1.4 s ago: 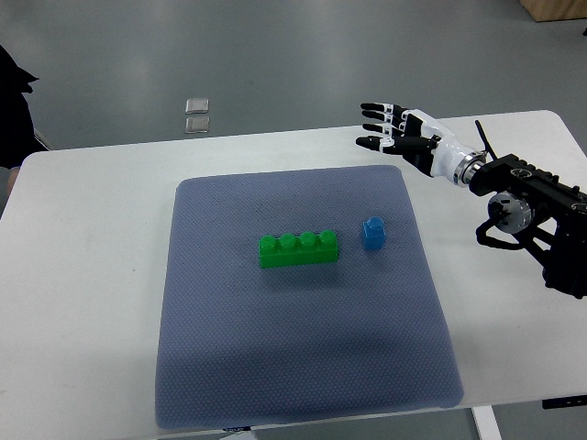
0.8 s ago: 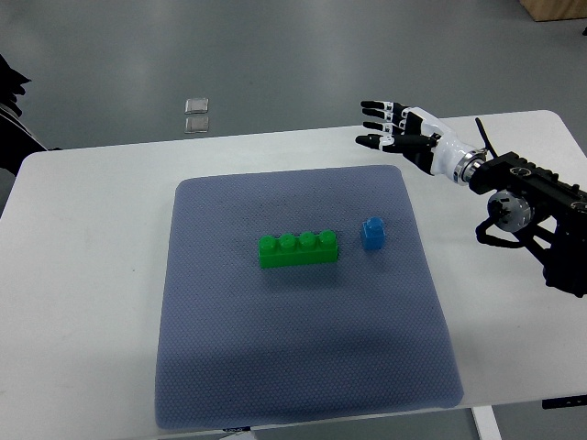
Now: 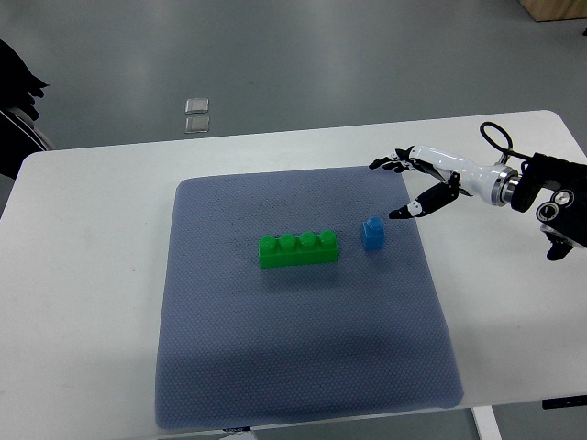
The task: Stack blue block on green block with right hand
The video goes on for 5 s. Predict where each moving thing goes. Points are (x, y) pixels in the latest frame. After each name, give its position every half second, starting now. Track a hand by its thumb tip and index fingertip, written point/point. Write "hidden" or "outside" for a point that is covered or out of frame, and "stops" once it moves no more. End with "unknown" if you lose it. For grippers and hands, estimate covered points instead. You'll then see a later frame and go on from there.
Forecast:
small blue block: (373, 234) (373, 234) (373, 234) (373, 232) (373, 232) (373, 235) (359, 217) (336, 209) (315, 214) (307, 224) (306, 229)
right robot hand: (390, 215)/(370, 167) (381, 238)/(361, 189) (375, 245)/(356, 202) (376, 240)/(357, 205) (377, 239)/(358, 207) (378, 241)/(358, 211) (362, 224)/(343, 193) (337, 217)/(320, 184) (316, 222)/(299, 189) (307, 233)/(292, 199) (307, 238)/(292, 204)

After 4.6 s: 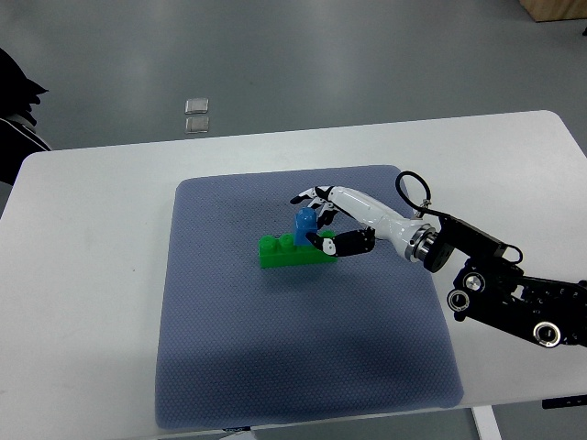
right robot hand: (306, 236)/(291, 202) (308, 238)/(292, 205) (309, 241)/(293, 208) (311, 240)/(295, 208) (309, 242)/(294, 211) (311, 251)/(294, 212) (316, 263)/(296, 210) (326, 262)/(301, 209) (339, 250)/(312, 196) (349, 175)/(347, 118) (355, 144)/(362, 128)

